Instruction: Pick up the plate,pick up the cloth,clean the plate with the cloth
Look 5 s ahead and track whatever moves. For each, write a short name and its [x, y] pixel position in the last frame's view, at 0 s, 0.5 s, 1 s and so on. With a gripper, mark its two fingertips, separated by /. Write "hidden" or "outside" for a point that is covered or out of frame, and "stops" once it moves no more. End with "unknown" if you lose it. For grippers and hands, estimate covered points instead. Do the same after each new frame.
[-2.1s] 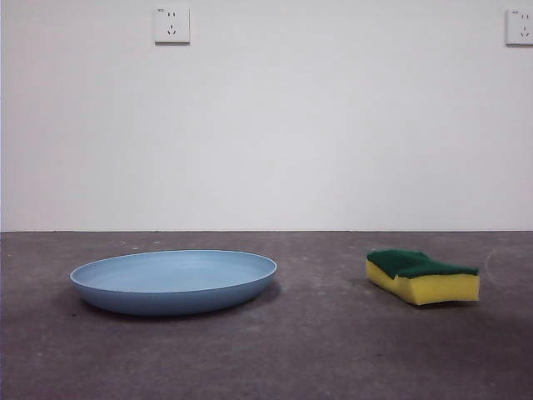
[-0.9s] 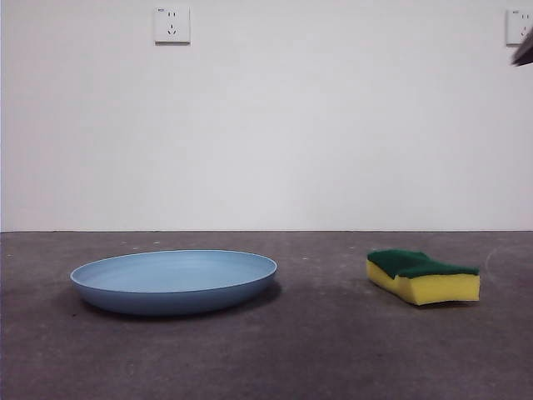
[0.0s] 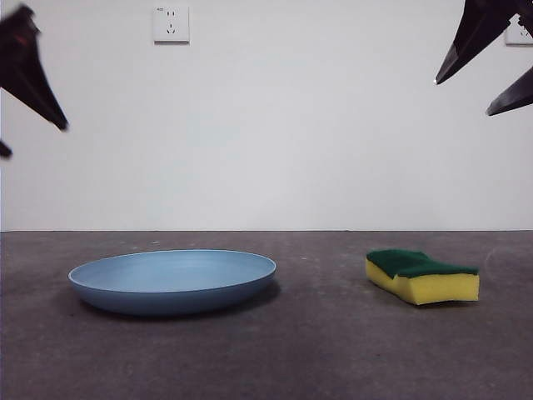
blue plate: [173, 283] [173, 283] [173, 283] [175, 282] [180, 250] [177, 151] [172, 144] [192, 157] [246, 166] [277, 160] [272, 160]
yellow and green sponge: [422, 277] [422, 277] [422, 277] [422, 277] [422, 277] [422, 277] [420, 278] [374, 209] [291, 111] [277, 160] [342, 169]
left gripper: [65, 127]/[10, 155] [109, 192]/[54, 218] [127, 234]/[71, 253] [133, 268]/[85, 280] [113, 240]/[106, 243] [109, 135]/[102, 138] [104, 125]/[98, 128] [123, 135]/[116, 138] [170, 141]/[164, 144] [199, 126]/[192, 130] [195, 129]/[188, 132]
right gripper: [436, 82]/[488, 113] [436, 83]/[489, 114] [439, 88]/[493, 121] [439, 88]/[493, 121] [430, 104]/[482, 130] [398, 186]/[449, 193] [398, 274]/[431, 271] [364, 219]/[376, 215] [279, 121]/[291, 118] [264, 175]/[277, 168] [332, 186]/[343, 178]

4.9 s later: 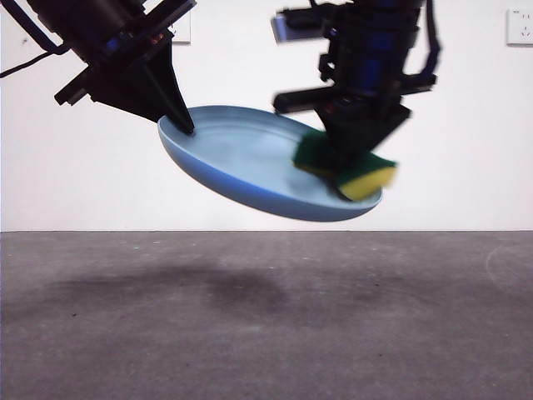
blue plate: [268, 163] [283, 152] [279, 155] [195, 221] [173, 273] [173, 285] stops
yellow and green sponge: [344, 166] [336, 177] [289, 135] [317, 40] [356, 6] [381, 82] [367, 207] [365, 259] [364, 282] stops
left gripper: [192, 132]/[185, 135] [202, 122]/[196, 126] [192, 137]/[185, 140] [127, 189]/[120, 191] [109, 245]/[94, 245] [114, 158]/[83, 162] [104, 41]/[69, 54] [92, 44]/[56, 58] [85, 47]/[51, 60] [74, 34]/[59, 41] [54, 17]/[51, 23]
right gripper: [335, 182]/[345, 175] [327, 194]/[338, 186] [283, 150]/[293, 145] [306, 49]/[317, 44] [342, 12]/[353, 8] [372, 90]/[383, 86] [354, 215]/[380, 209] [338, 264]/[403, 255] [340, 226]/[407, 225] [378, 95]/[404, 100] [402, 24]/[407, 29]

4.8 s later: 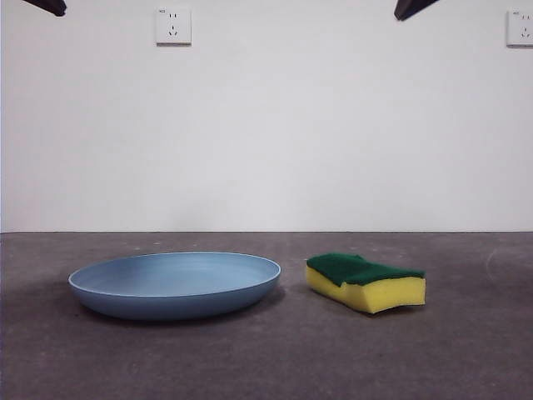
left gripper: [65, 10]/[62, 15] [36, 30]/[33, 36] [13, 46]/[11, 53] outside outside outside outside outside outside outside outside
right gripper: [396, 16]/[401, 20] [412, 39]/[417, 44] [426, 57]/[430, 62] [426, 57]/[430, 62] [426, 57]/[430, 62] [426, 57]/[430, 62] [426, 57]/[430, 62] [426, 57]/[430, 62] [459, 34]/[463, 40] outside outside

